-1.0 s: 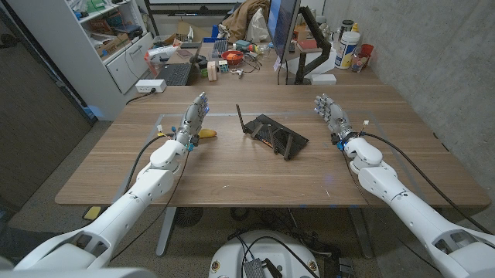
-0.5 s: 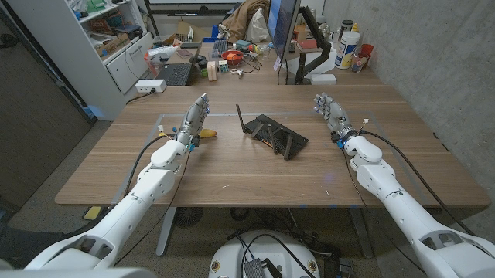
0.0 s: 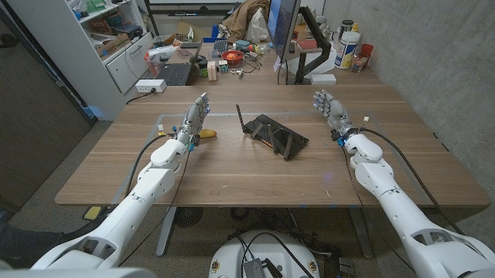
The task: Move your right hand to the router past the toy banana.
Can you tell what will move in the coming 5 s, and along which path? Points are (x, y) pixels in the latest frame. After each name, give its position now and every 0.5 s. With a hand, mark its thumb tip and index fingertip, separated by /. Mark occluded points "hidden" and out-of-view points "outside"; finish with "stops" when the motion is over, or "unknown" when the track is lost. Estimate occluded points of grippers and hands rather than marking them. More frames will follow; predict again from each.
right robot hand: (326, 101)/(321, 90) (323, 98)/(318, 87) (320, 95)/(314, 84) (315, 93)/(308, 84) (310, 93)/(302, 84) (304, 92)/(295, 85) (299, 91)/(291, 86) (293, 92)/(286, 87) (287, 94)/(280, 89) (283, 96)/(276, 91) (280, 99)/(274, 93)

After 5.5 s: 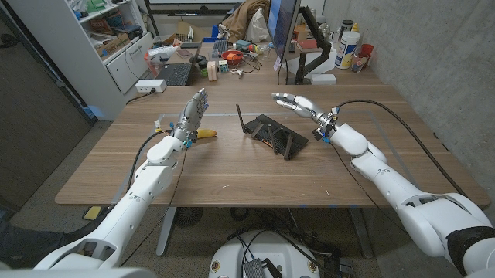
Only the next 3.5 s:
right robot hand: (278, 102)/(272, 95) (274, 107)/(270, 99) (271, 111)/(267, 103) (270, 115)/(266, 107) (270, 119)/(266, 110) (270, 123)/(265, 114) (271, 126)/(266, 116) (272, 129)/(266, 119)

